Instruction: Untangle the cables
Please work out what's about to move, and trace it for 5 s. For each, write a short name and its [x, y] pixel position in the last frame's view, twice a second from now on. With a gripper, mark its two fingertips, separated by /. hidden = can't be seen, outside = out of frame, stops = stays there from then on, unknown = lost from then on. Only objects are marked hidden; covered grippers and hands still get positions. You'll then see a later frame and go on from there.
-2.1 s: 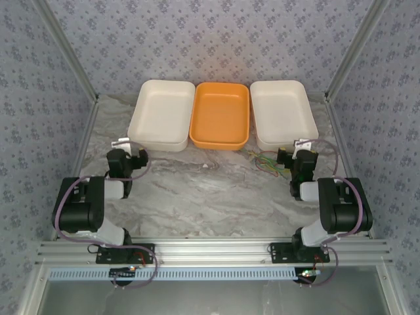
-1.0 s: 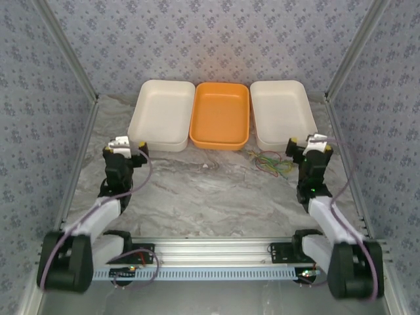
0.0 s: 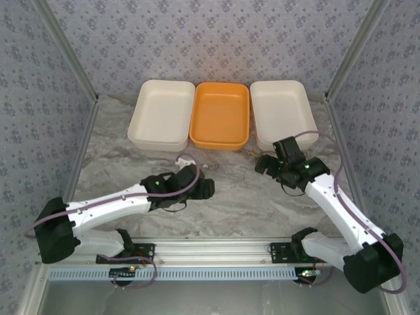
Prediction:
red cable: [268, 163] [268, 163] [253, 165] [228, 170] [206, 174] [201, 177] [205, 172] [210, 175] [212, 181] stops
yellow cable: [268, 163] [268, 163] [252, 166] [227, 172] [210, 174] [206, 176] [210, 171] [214, 178] [216, 186] [216, 186] [212, 184]
green cable: [270, 164] [270, 164] [254, 167] [228, 173] [209, 175] [204, 179] [208, 174] [213, 179] [216, 187] [217, 188] [212, 186]
yellow and green cable bundle: [276, 166] [276, 166] [261, 168] [235, 172] [216, 174] [211, 176] [215, 170] [219, 177] [221, 186] [221, 187] [218, 184]
robot's left gripper: [189, 186]/[209, 185] [195, 186]/[215, 184] [194, 185]/[212, 183] [187, 182]/[207, 175] [187, 180]/[201, 178] [188, 177]/[199, 179] [188, 171]/[189, 172] [179, 185]/[191, 182] [183, 189]/[192, 183] [183, 189]/[193, 184] [190, 183]/[200, 178]
robot's right gripper: [261, 167]/[283, 177] [277, 169]/[291, 181] [277, 172]/[277, 172] [246, 177]/[246, 177] [219, 179]/[220, 179] [216, 181]/[217, 181] [223, 173]/[224, 173] [230, 183]/[231, 183] [235, 190]/[246, 188] [231, 180]/[246, 181] [234, 185]/[241, 186]

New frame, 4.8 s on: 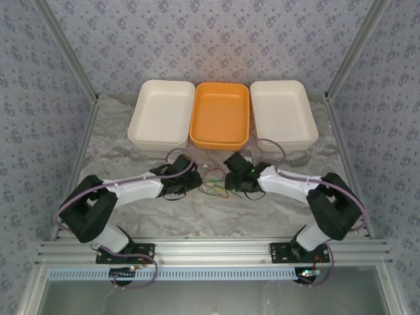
red cable: [213, 182] [205, 181] [200, 179] [204, 173] [208, 167] [208, 167] [209, 167] [207, 166] [139, 135] [164, 146] [186, 142]
yellow cable: [216, 186] [206, 179] [202, 172] [208, 168] [215, 168] [219, 171] [222, 174] [222, 175] [261, 152] [241, 163] [229, 178]
green cable: [217, 188] [205, 182] [199, 176] [208, 169] [219, 166] [222, 169] [225, 173] [226, 175] [261, 147] [249, 162] [238, 178]
yellow and green cable bundle: [221, 187] [212, 180] [206, 172] [213, 168] [222, 169] [225, 172] [228, 175] [229, 177] [264, 152] [250, 165] [241, 182]
robot's left gripper: [187, 185]/[198, 180] [180, 175]/[192, 169] [178, 155]/[188, 154] [170, 176]/[178, 175] [180, 191]/[186, 189] [191, 174]/[199, 170] [201, 186]/[205, 174] [203, 177]/[203, 176] [137, 154]/[137, 153] [143, 140]/[143, 139] [163, 148]/[163, 148]
robot's right gripper: [230, 183]/[243, 185] [233, 179]/[233, 179] [221, 162]/[222, 162] [231, 153]/[231, 153] [245, 168]/[245, 168] [246, 173]/[247, 173] [244, 175]/[245, 175] [244, 176]/[244, 176] [279, 158]/[279, 159] [264, 167]/[265, 167] [246, 182]/[258, 183]

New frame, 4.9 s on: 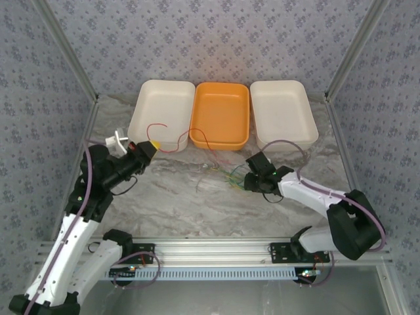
red cable: [185, 139] [189, 154] [190, 162] [183, 159] [181, 159] [186, 166] [194, 153] [190, 122] [171, 117] [164, 115] [164, 115]
robot's left gripper: [159, 144]/[159, 144] [167, 157]/[167, 157] [169, 158]/[169, 158] [166, 148]/[166, 148] [165, 116]/[165, 116] [157, 116]/[161, 107] [132, 139]/[138, 128] [130, 173]/[137, 163] [128, 186]/[136, 177] [135, 190]/[142, 181] [151, 193]/[157, 185]
robot's right gripper: [249, 183]/[260, 184] [239, 173]/[251, 172] [207, 176]/[217, 170] [199, 185]/[199, 184] [195, 188]/[195, 188] [201, 173]/[202, 173] [215, 147]/[215, 147] [196, 112]/[196, 112] [168, 110]/[175, 114] [179, 118]/[188, 120] [237, 168]/[246, 170]

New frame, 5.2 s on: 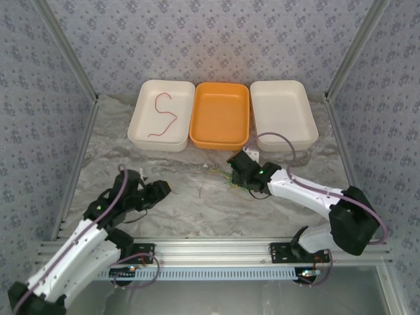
yellow cable: [232, 180] [232, 180] [230, 181] [221, 176] [204, 171] [192, 183] [187, 182] [186, 182] [186, 182] [184, 180] [181, 177]
green cable: [243, 176] [242, 176] [241, 180] [249, 178] [255, 179] [231, 198] [229, 198] [229, 198] [229, 198] [227, 191] [224, 181]
yellow and green cable bundle: [243, 184] [243, 184] [242, 187] [256, 181] [279, 168] [275, 179] [272, 191] stops
robot's left gripper: [163, 194]/[170, 188] [182, 192]/[191, 188] [198, 184]/[209, 181] [191, 178]/[192, 178] [140, 173]/[140, 173] [135, 170]/[135, 170] [140, 175]/[141, 175] stops
robot's right gripper: [238, 175]/[248, 176] [227, 179]/[235, 177] [232, 177]/[233, 177] [243, 165]/[243, 165] [290, 148]/[290, 148] [279, 168]/[279, 168] [268, 172]/[278, 176] [222, 183]/[234, 182] [230, 196]/[242, 199] [232, 196]/[240, 203] [240, 198]/[243, 201]

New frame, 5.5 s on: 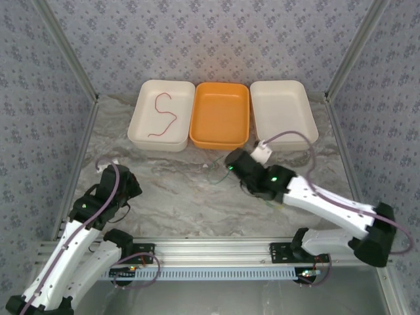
yellow cable: [178, 175] [167, 178] [156, 180] [156, 160] [168, 132] [170, 110] [170, 112] [171, 113] [175, 123] [188, 98] [209, 85]
green cable: [221, 171] [242, 170] [263, 168] [229, 188] [227, 192] stops
robot's left gripper: [133, 182]/[133, 182] [121, 177]/[122, 177] [135, 157]/[135, 157] [141, 137]/[142, 136] [151, 115]/[151, 115] [152, 104]/[153, 104] [154, 103]/[154, 103] [154, 104]/[154, 104] [152, 106]/[153, 106] [164, 94]/[164, 94] [190, 55]/[191, 55]
robot's right gripper: [238, 159]/[239, 160] [304, 156]/[304, 156] [282, 156]/[282, 156] [240, 176]/[241, 176] [236, 179]/[237, 179] [220, 172]/[230, 172] [190, 160]/[203, 155] [184, 153]/[195, 148] [189, 142]/[200, 139] [193, 119]/[199, 118] [218, 84]/[218, 84]

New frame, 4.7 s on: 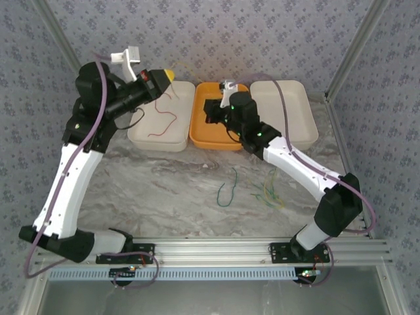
yellow cable: [194, 89] [220, 82] [222, 103] [224, 117] [224, 121] stops
green cable: [227, 192] [227, 192] [227, 192] [227, 192] [227, 192] [227, 192] [227, 192] [226, 184] stops
robot's left gripper: [172, 75]/[173, 75] [205, 51]/[205, 51] [214, 72]/[222, 67] [195, 89]/[210, 80] [195, 92]/[214, 87] [178, 155]/[193, 149] [182, 183]/[198, 181] [186, 184]/[202, 183] [206, 177]/[219, 175] [214, 176]/[220, 174] [207, 181]/[208, 180]
robot's right gripper: [206, 101]/[206, 101] [225, 80]/[225, 81] [234, 109]/[234, 109] [232, 118]/[232, 118] [232, 118]/[244, 122] [239, 157]/[249, 158] [234, 174]/[240, 174] [233, 156]/[234, 156] [232, 152]/[232, 152] [232, 156]/[232, 156] [251, 147]/[252, 147]

